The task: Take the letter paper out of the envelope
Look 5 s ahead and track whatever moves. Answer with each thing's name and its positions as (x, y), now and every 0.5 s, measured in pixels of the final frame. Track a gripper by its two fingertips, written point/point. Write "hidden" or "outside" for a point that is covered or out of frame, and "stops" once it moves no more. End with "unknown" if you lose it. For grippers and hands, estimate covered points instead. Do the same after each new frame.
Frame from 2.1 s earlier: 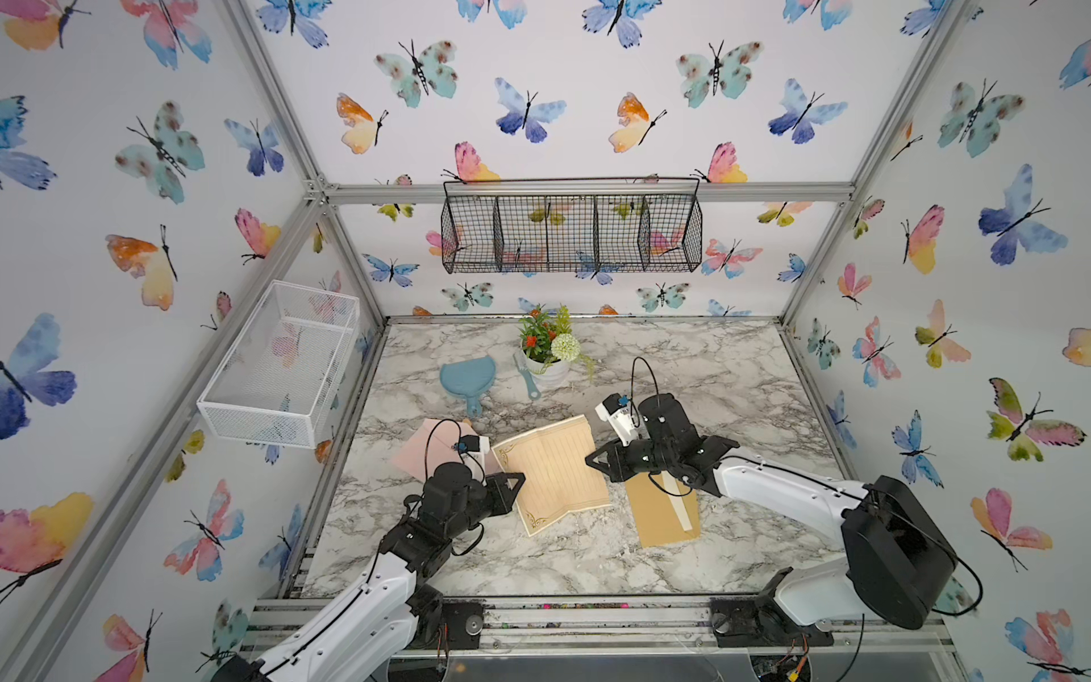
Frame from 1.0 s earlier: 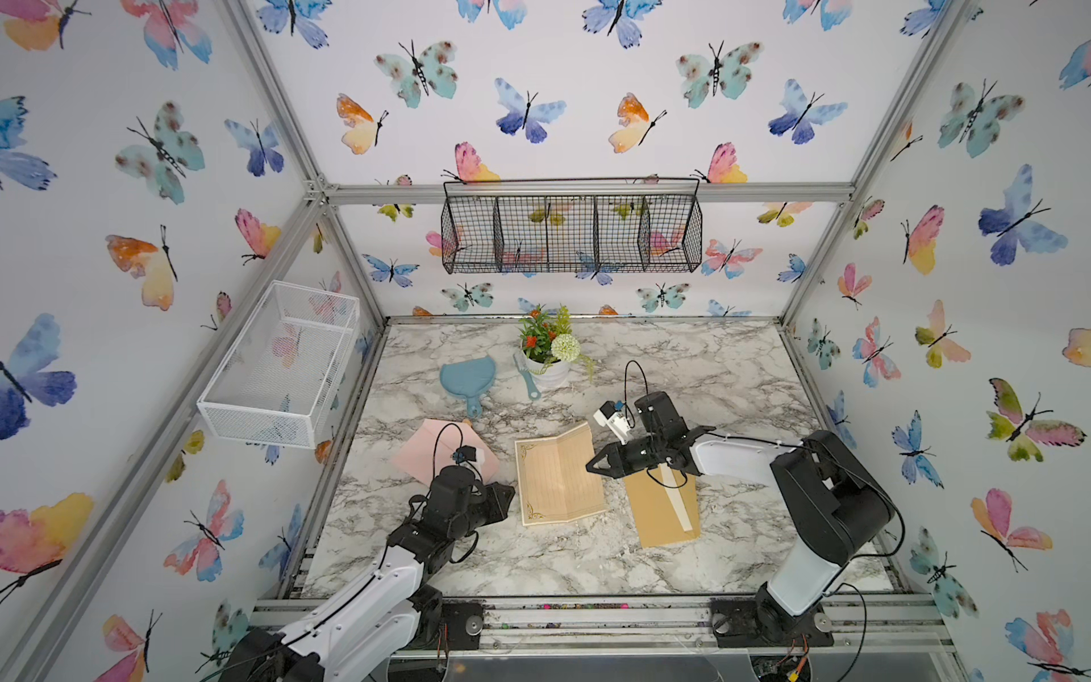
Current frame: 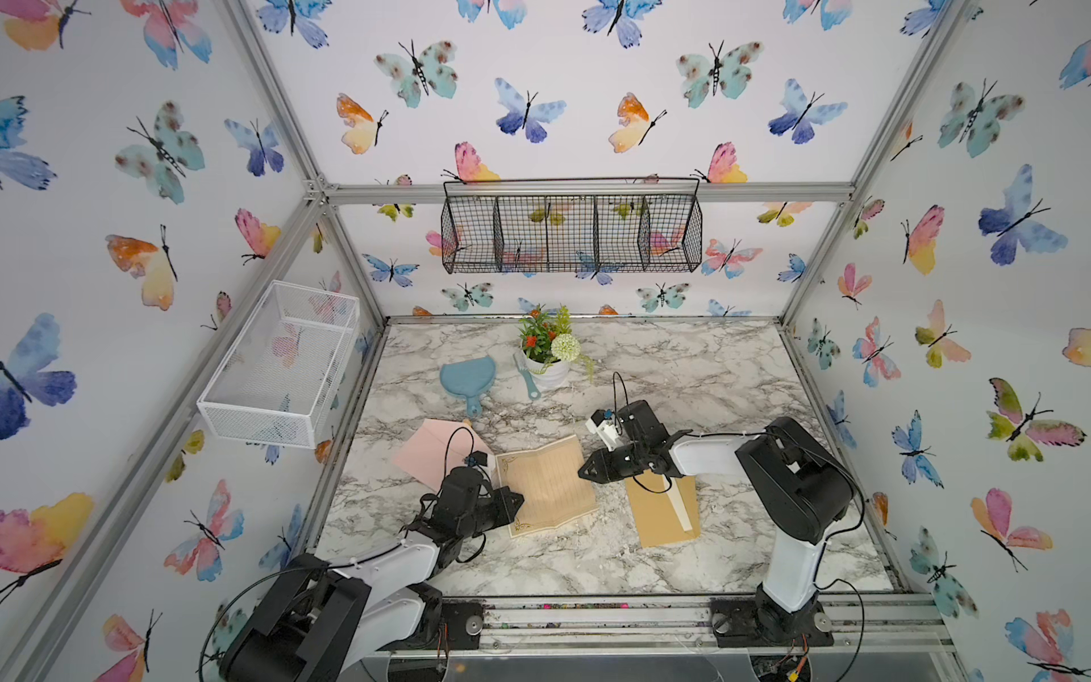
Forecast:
robot's left gripper: (523, 499)/(523, 499) (527, 494)/(527, 494) (517, 495)/(517, 495) (516, 478)/(516, 478) (550, 470)/(550, 470) (566, 493)/(567, 493) (554, 491)/(554, 491) (522, 483)/(522, 483) (541, 471)/(541, 471) (617, 491)/(622, 492) (632, 505)/(635, 506)
robot's right gripper: (579, 473)/(586, 472) (580, 470)/(584, 468) (580, 462)/(598, 457) (604, 451)/(628, 444) (652, 462)/(665, 459) (654, 481)/(672, 478) (666, 483)/(684, 482) (677, 488)/(695, 489) (664, 486)/(681, 487) stops

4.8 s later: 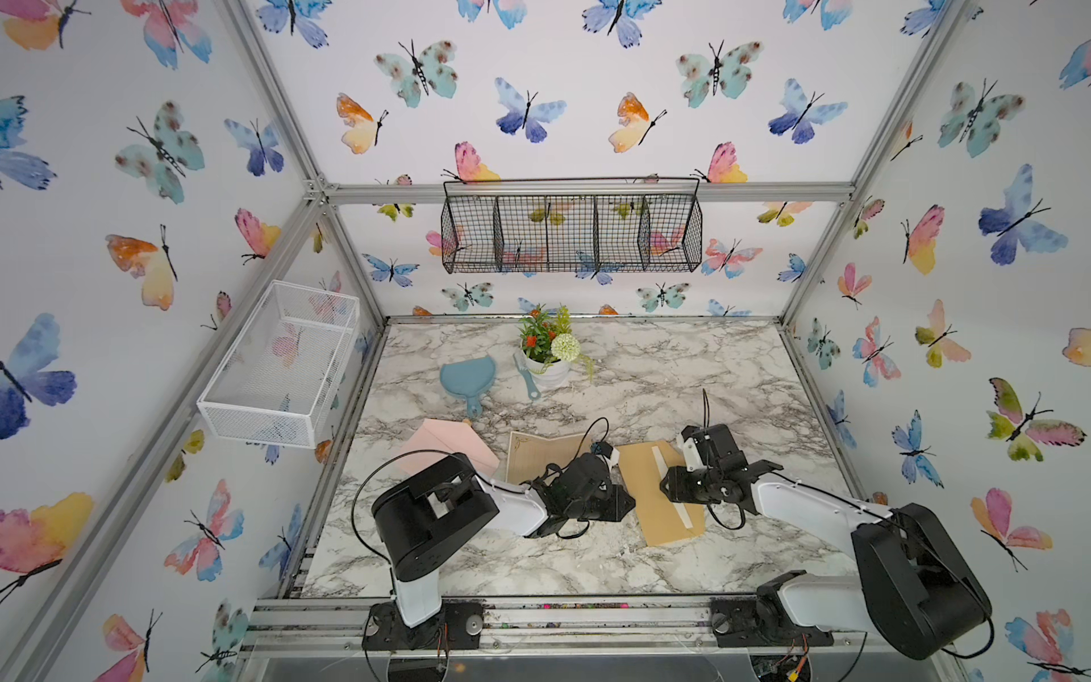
robot's right gripper: (660, 487)/(677, 489) (666, 489)/(675, 490) (670, 486)/(672, 486) (678, 482)/(680, 482) (684, 475)/(686, 475) (680, 469)/(682, 469) (669, 487)/(688, 489) (663, 489)/(683, 491) (668, 485)/(670, 485) (671, 484)/(675, 484) (661, 484)/(682, 487)

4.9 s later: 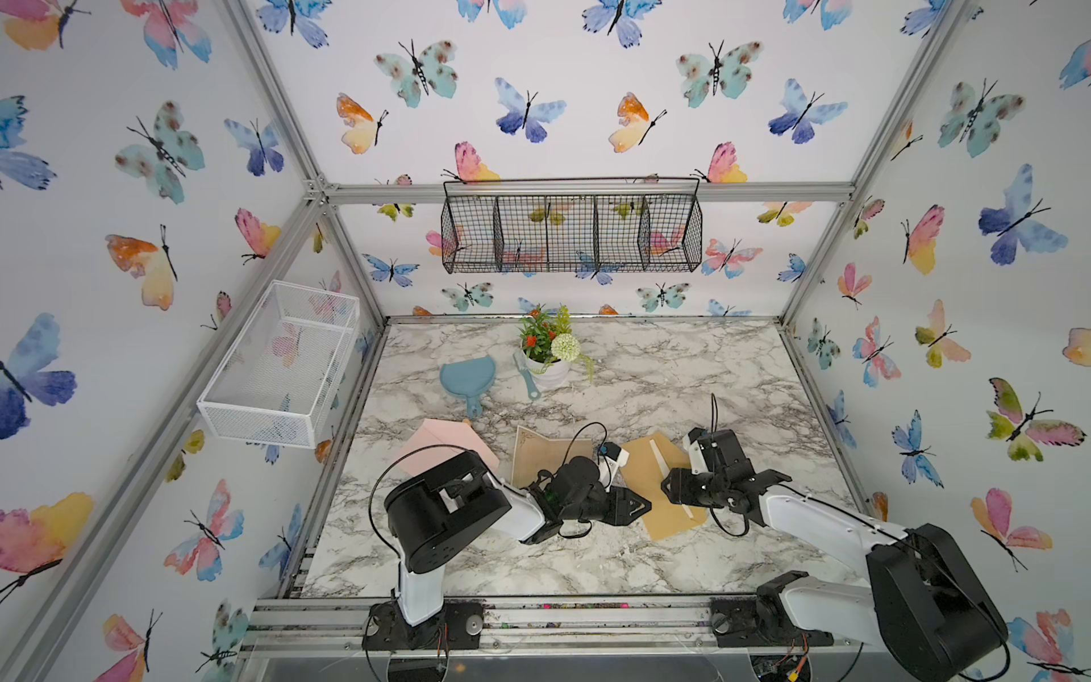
brown kraft envelope: (661, 486) (660, 483) (656, 481) (658, 481) (658, 481) (661, 463) (657, 448) (651, 443) (645, 445) (638, 447) (631, 449)
cream folded letter paper: (656, 486) (655, 483) (651, 481) (653, 481) (653, 481) (656, 463) (652, 448) (645, 443) (639, 446) (633, 449) (625, 449)
robot's left gripper: (641, 504)/(651, 507) (640, 510)/(648, 512) (638, 513)/(645, 515) (635, 503)/(643, 504) (628, 502)/(636, 504) (622, 499)/(632, 501) (629, 484)/(640, 487) (621, 477)/(635, 481) (610, 478)/(626, 482) (615, 475)/(624, 477) (609, 470)/(610, 470)
robot's right gripper: (662, 486)/(683, 488) (660, 481)/(677, 483) (665, 468)/(679, 469) (680, 478)/(706, 483) (674, 485)/(696, 490) (681, 480)/(682, 481) (677, 463)/(678, 463) (675, 461)/(676, 461) (673, 463)/(674, 463) (665, 466)/(666, 466) (657, 469)/(668, 470)

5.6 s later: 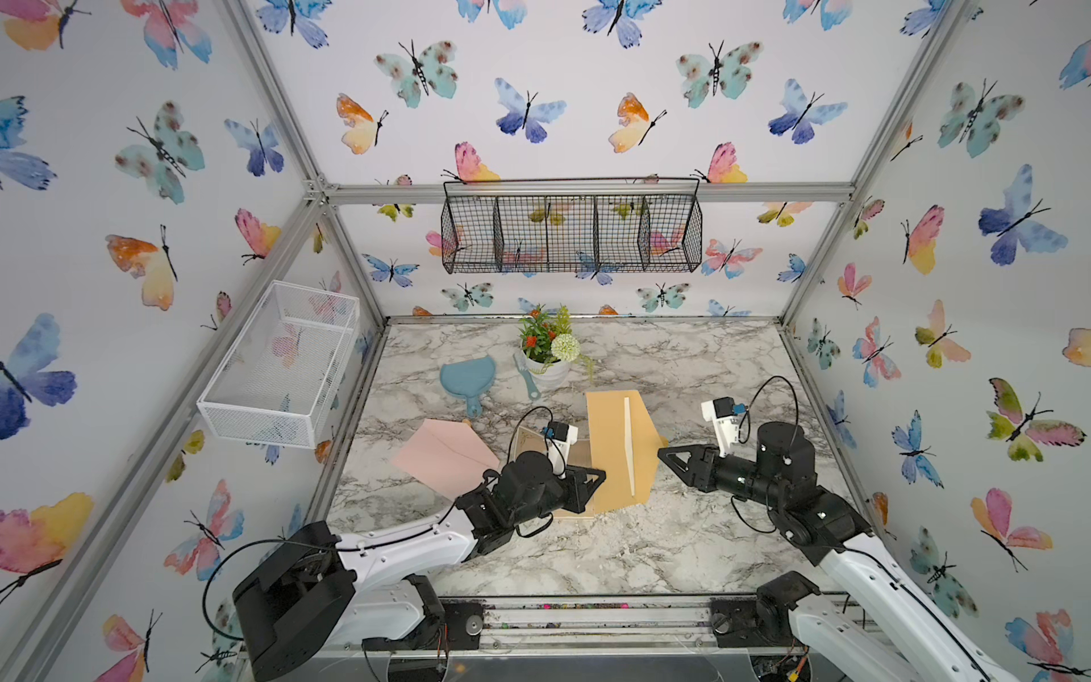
robot's right gripper: (659, 452)/(667, 451) (646, 455)/(655, 454) (643, 455)/(649, 454) (646, 451)/(647, 450) (651, 454)/(651, 454) (647, 452)/(651, 452) (644, 444)/(651, 442) (642, 448)/(650, 446) (634, 455)/(639, 453) stops

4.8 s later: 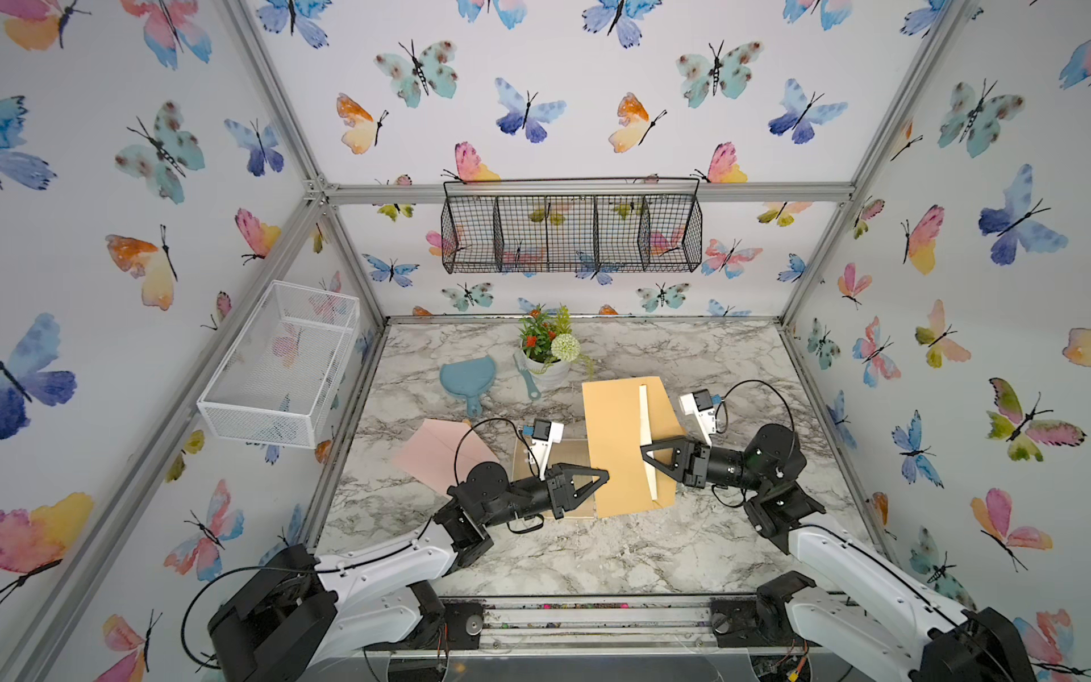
brown kraft envelope: (632, 445) (599, 442) (569, 426) (634, 413) (649, 409) (648, 421) (641, 421) (638, 433) stops
cream folded letter paper: (624, 445) (624, 442) (643, 438) (675, 414) (677, 419) (677, 423) (673, 438) (669, 441) stops
robot's left gripper: (607, 475)/(608, 475) (592, 482)/(593, 482) (556, 456)/(556, 456) (609, 431)/(609, 431) (627, 420)/(628, 420) (621, 425)/(625, 423) (607, 421)/(612, 416) (612, 434)/(612, 432) (639, 449)/(642, 451) (634, 452)/(636, 453) (629, 449)/(631, 451)
robot's right gripper: (637, 452)/(637, 452) (633, 466)/(633, 465) (658, 449)/(659, 449) (689, 425)/(689, 425) (691, 430)/(691, 429) (691, 434)/(692, 434) (688, 449)/(688, 449) stops

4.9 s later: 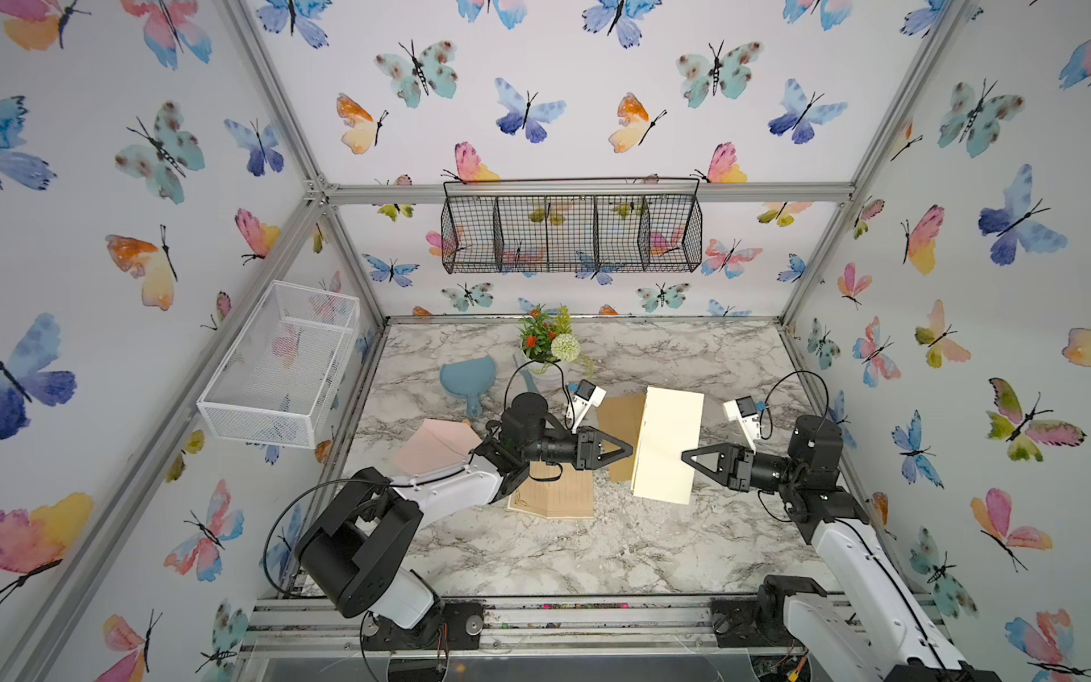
robot's left gripper: (629, 448)/(632, 450) (637, 451)/(639, 453) (637, 452)/(639, 454) (638, 452)/(640, 453) (653, 454)/(655, 455) (650, 458)/(652, 459) (649, 459)/(651, 460) (652, 458)/(653, 459) (646, 461)/(647, 461) (652, 460)/(652, 460) (641, 446)/(641, 446)
robot's right gripper: (684, 455)/(683, 455) (683, 456)/(683, 456) (684, 456)/(683, 455) (683, 456)/(683, 455) (683, 457)/(683, 457) (683, 457)/(683, 457) (683, 457)/(683, 457) (683, 456)/(683, 456) (683, 456)/(683, 456) (683, 457)/(683, 457) (694, 437)/(704, 438)

